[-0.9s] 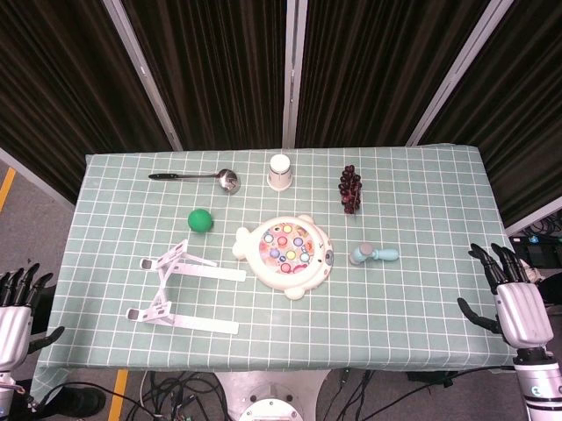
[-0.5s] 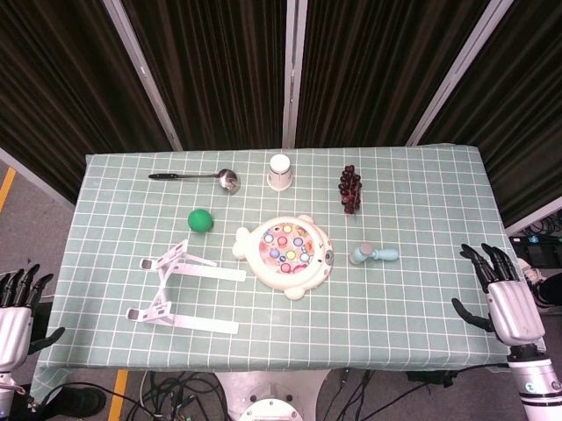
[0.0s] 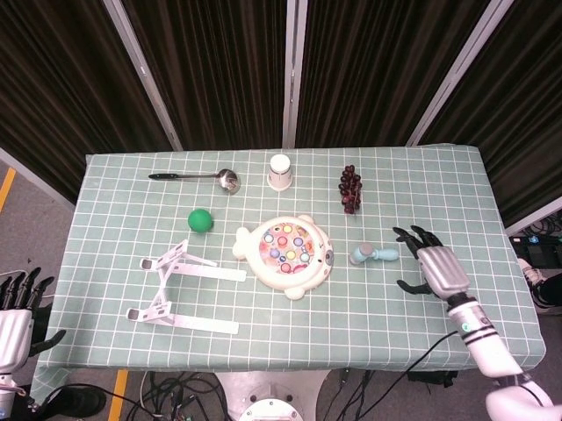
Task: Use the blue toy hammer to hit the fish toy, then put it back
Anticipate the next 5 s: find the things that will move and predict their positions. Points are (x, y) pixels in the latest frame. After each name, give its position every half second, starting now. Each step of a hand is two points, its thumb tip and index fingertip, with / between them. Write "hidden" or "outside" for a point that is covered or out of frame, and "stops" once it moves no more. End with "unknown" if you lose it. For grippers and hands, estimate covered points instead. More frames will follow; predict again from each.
blue toy hammer: (372, 254) (372, 254) (372, 254) (372, 254) (372, 254) (371, 250) (349, 242) (324, 247) (312, 246) (304, 243) (292, 245)
right robot hand: (398, 282)/(396, 239) (377, 265)/(374, 236) (372, 262)/(367, 242) (371, 260)/(369, 243) (370, 259)/(369, 243) (369, 253)/(367, 238) (348, 246)/(344, 232) (326, 252)/(318, 238) (313, 251)/(305, 236) (305, 248)/(297, 233) (293, 250)/(284, 235)

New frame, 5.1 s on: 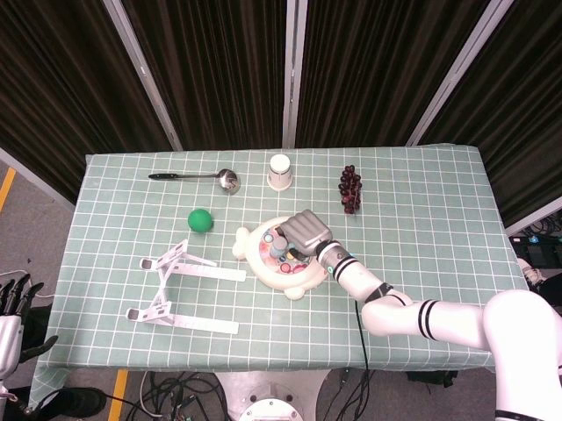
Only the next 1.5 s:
blue toy hammer: (289, 246) (328, 236) (371, 244) (373, 253)
right robot hand: (291, 251)/(281, 235) (326, 241)/(320, 225) (368, 249)/(365, 232) (370, 257)/(367, 241)

